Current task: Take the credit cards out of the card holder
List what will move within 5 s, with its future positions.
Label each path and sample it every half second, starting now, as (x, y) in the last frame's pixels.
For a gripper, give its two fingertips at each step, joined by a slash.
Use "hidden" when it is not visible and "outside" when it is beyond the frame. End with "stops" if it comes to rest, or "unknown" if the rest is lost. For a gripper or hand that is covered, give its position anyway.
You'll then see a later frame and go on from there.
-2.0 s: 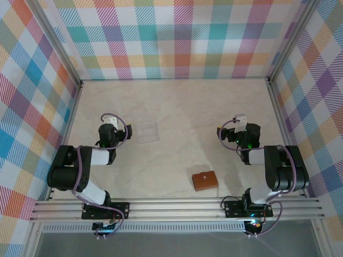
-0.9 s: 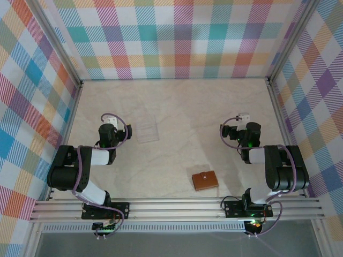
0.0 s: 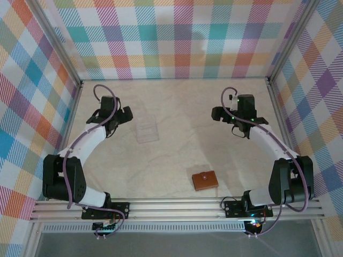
clear plastic card stand: (147, 130) (147, 130) (147, 130) (150, 130) (165, 126) (173, 125) stops
robot's left gripper: (110, 119)/(127, 113) (127, 127)/(134, 124) (133, 123)/(137, 121) (138, 123)/(138, 123) (156, 117)/(156, 117) (165, 116)/(165, 116) (164, 117)/(167, 117) (162, 116)/(165, 116) (160, 120)/(164, 120) (161, 118)/(164, 117) (159, 117)/(163, 117)
robot's right gripper: (214, 112)/(230, 114) (207, 117)/(222, 120) (206, 119)/(222, 122) (207, 119)/(224, 121) (208, 118)/(224, 120) (208, 120)/(224, 123) (206, 127)/(222, 130) (200, 148)/(214, 151) (204, 162)/(216, 179) (206, 169)/(212, 188) (205, 171)/(210, 187)

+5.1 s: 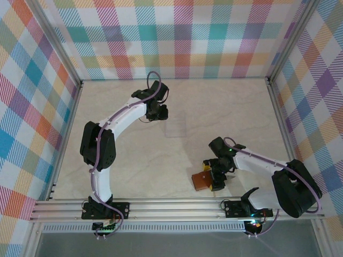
brown leather card holder: (205, 180) (202, 175) (202, 175) (197, 171) (190, 164) (182, 158) (180, 157) (180, 157) (179, 157) stops
robot's left gripper: (159, 117)/(163, 117) (155, 120)/(160, 120) (151, 128)/(155, 127) (151, 127)/(156, 127) (151, 127)/(156, 127) (148, 140)/(152, 140) (148, 146)/(153, 145) (162, 152)/(167, 152) (174, 154)/(179, 154) stops
robot's right gripper: (205, 171)/(210, 187) (197, 159)/(205, 171) (198, 163)/(212, 175) (197, 166)/(210, 179) (194, 164)/(205, 173) (178, 151)/(190, 156) (173, 152)/(188, 155) (180, 157)/(193, 161) (183, 157)/(190, 161) (183, 156)/(185, 157) (184, 155)/(184, 156)

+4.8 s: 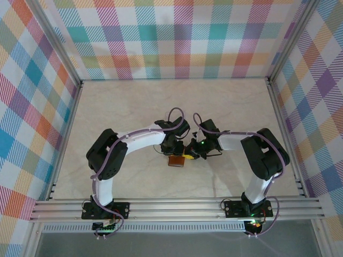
robot's left gripper: (174, 154)/(179, 155) (174, 154)/(177, 155) (172, 153)/(172, 153) (166, 155)/(166, 155) (163, 158)/(163, 158) (163, 157)/(163, 157) (163, 159)/(163, 159) (159, 158)/(159, 158) (153, 159)/(153, 159) stops
robot's right gripper: (184, 156)/(184, 156) (184, 155)/(184, 156) (184, 155)/(184, 155) (186, 153)/(191, 155) (174, 150)/(189, 151) (173, 156)/(191, 154) (174, 156)/(193, 154) (177, 152)/(193, 150) (186, 153)/(193, 153) (185, 155)/(186, 155) (181, 156)/(181, 156)

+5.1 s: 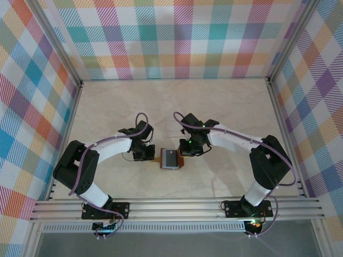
brown leather card holder: (172, 158) (175, 160) (171, 158) (168, 160) (168, 159) (168, 158) (166, 158) (165, 158) (165, 158) (169, 158) (171, 158)
robot's left gripper: (151, 159)/(152, 159) (144, 153)/(149, 153) (156, 156)/(156, 156) (161, 155)/(161, 155) (156, 155)/(156, 155) (153, 163)/(153, 163) (153, 163)/(153, 163) (153, 162)/(153, 162) (162, 158)/(162, 158) (162, 158)/(162, 158) (159, 159)/(159, 159)
robot's right gripper: (182, 156)/(182, 156) (185, 156)/(186, 156) (182, 155)/(182, 155) (177, 155)/(178, 155) (178, 155)/(178, 155) (177, 155)/(178, 155) (168, 153)/(168, 153) (167, 155)/(167, 155) (167, 155)/(167, 155) (174, 154)/(181, 155) (185, 158)/(196, 158)

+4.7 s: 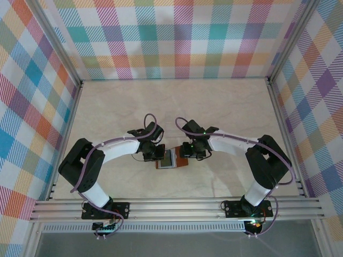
robot's left gripper: (162, 158)/(162, 158) (158, 159)/(158, 159) (157, 158)/(157, 158) (158, 158)/(158, 158) (157, 160)/(157, 160) (157, 160)/(157, 160) (157, 160)/(157, 160) (157, 160)/(157, 160) (156, 160)/(156, 160) stops
robot's right gripper: (182, 156)/(191, 156) (185, 158)/(197, 158) (180, 152)/(185, 152) (171, 155)/(173, 155) (171, 158)/(174, 159) stops

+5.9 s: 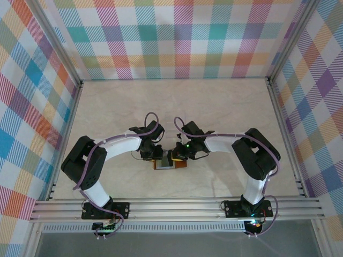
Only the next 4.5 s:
black credit card: (167, 158) (167, 158) (168, 158) (168, 158) (170, 158) (177, 154) (181, 143) (179, 125) (178, 124) (177, 127)
robot's left gripper: (155, 158)/(159, 158) (154, 158)/(159, 158) (154, 159)/(160, 158) (154, 159)/(162, 158) (154, 159)/(161, 159) (154, 159)/(161, 159) (152, 154)/(160, 153) (143, 157)/(151, 155) (141, 158)/(150, 156) (140, 159)/(149, 157)
robot's right gripper: (173, 158)/(173, 158) (171, 157)/(175, 159) (170, 157)/(173, 158) (171, 157)/(171, 158) (173, 156)/(174, 157) (181, 155)/(181, 155) (185, 139)/(186, 139) (181, 124)/(181, 124) (179, 123)/(179, 123) (178, 127)/(178, 126)

